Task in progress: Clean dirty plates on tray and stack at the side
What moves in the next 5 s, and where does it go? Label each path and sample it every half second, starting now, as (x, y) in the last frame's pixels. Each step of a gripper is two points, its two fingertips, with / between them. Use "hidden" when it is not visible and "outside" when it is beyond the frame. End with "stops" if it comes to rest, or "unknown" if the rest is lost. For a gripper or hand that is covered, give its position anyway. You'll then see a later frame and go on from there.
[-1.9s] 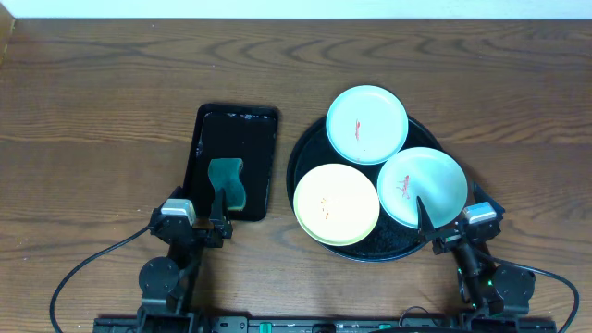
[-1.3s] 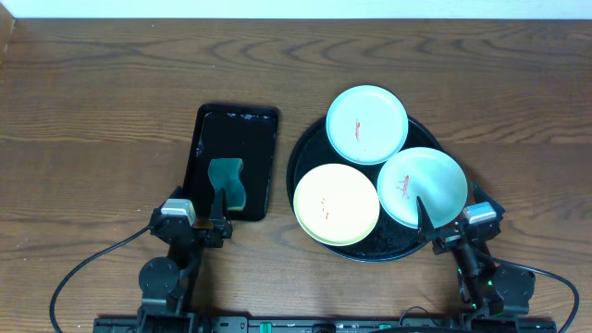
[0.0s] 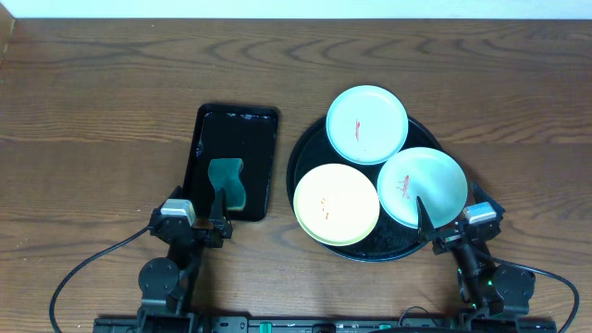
robot's left gripper: (182, 188)/(222, 190) (182, 188)/(222, 190) (182, 188)/(222, 190) (182, 188)/(222, 190) (182, 188)/(222, 190) (182, 188)/(222, 190) (182, 188)/(222, 190) (182, 188)/(222, 190) (183, 188)/(223, 190) (200, 179)/(240, 193) (202, 159)/(243, 173)
robot's right gripper: (418, 197)/(468, 184) (418, 197)/(468, 184) (418, 197)/(468, 184) (418, 197)/(468, 184) (418, 197)/(468, 184) (418, 197)/(468, 184) (418, 197)/(468, 184) (418, 197)/(468, 184) (416, 198)/(465, 184) (406, 206)/(450, 183) (417, 159)/(461, 143)

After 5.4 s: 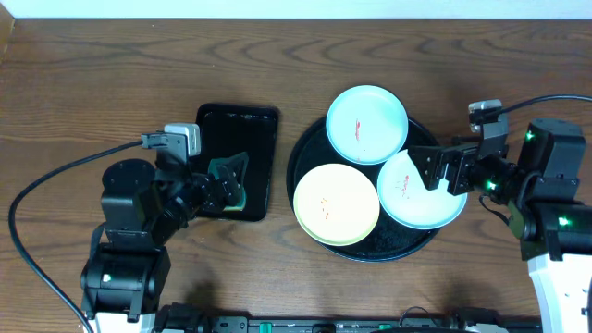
green sponge: (228, 184) (228, 184) (228, 184) (228, 184) (228, 184) (228, 185) (228, 186) (243, 184) (270, 184) (292, 185) (320, 187)
yellow plate: (337, 204) (337, 204) (337, 204) (337, 204) (337, 204) (337, 204) (337, 204) (337, 204) (332, 203) (334, 192) (337, 190)
robot's left gripper: (207, 147)/(246, 154) (208, 163)/(246, 168) (208, 177)/(243, 170) (220, 200)/(242, 194) (222, 194)/(238, 190) (221, 181)/(236, 177) (226, 185)/(228, 184) (239, 173)/(241, 173) (272, 178)/(275, 178) (295, 178)/(298, 178) (323, 182)/(326, 182)
robot's right gripper: (410, 150)/(450, 142) (409, 156)/(447, 150) (383, 183)/(423, 179) (382, 170)/(422, 170) (362, 179)/(402, 174) (358, 190)/(398, 182) (372, 209)/(396, 208) (371, 223)/(385, 224) (368, 204)/(368, 204) (374, 192)/(374, 192) (376, 190)/(376, 190)

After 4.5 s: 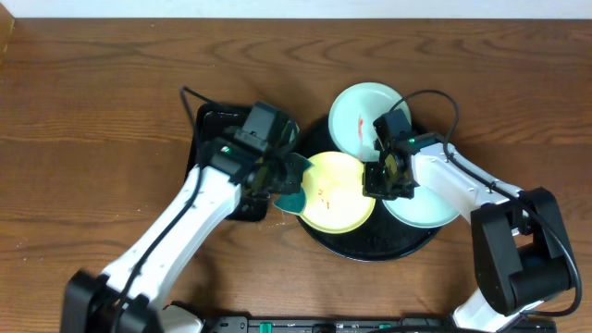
green sponge: (292, 185) (320, 187) (346, 183) (325, 182) (326, 180) (351, 183) (329, 185) (330, 186) (348, 187) (337, 184) (300, 174)
light blue plate: (370, 122) (376, 119) (377, 119) (380, 120) (385, 121) stops
robot's left gripper: (295, 178)/(298, 178) (323, 182)/(326, 182) (348, 181)/(350, 180) (304, 182)/(307, 182) (337, 168)/(339, 167) (360, 179)/(362, 179) (337, 191)/(339, 190) (309, 178)/(311, 178) (358, 178)/(360, 178) (322, 182)/(325, 181) (297, 163)/(299, 163)

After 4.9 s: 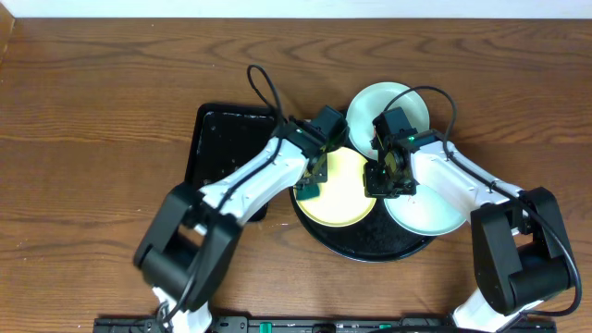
green sponge: (311, 178) (258, 161) (234, 177) (230, 182) stops
yellow plate: (335, 186) (336, 188) (345, 186) (360, 169) (358, 166) (352, 167) (347, 171) (350, 169) (350, 172) (350, 175) (370, 161)
robot's left gripper: (299, 171)/(301, 171) (258, 146)/(261, 146) (219, 165)/(235, 161) (208, 163)/(241, 155) (202, 168)/(240, 159) stops
robot's right gripper: (375, 192)/(375, 192) (376, 191)/(376, 191) (384, 185)/(384, 185) (408, 156)/(408, 156) (391, 159)/(391, 159) (384, 160)/(384, 160) (378, 163)/(378, 163) (382, 161)/(382, 161) (381, 161)/(381, 161) (375, 167)/(375, 167) (396, 164)/(396, 164)

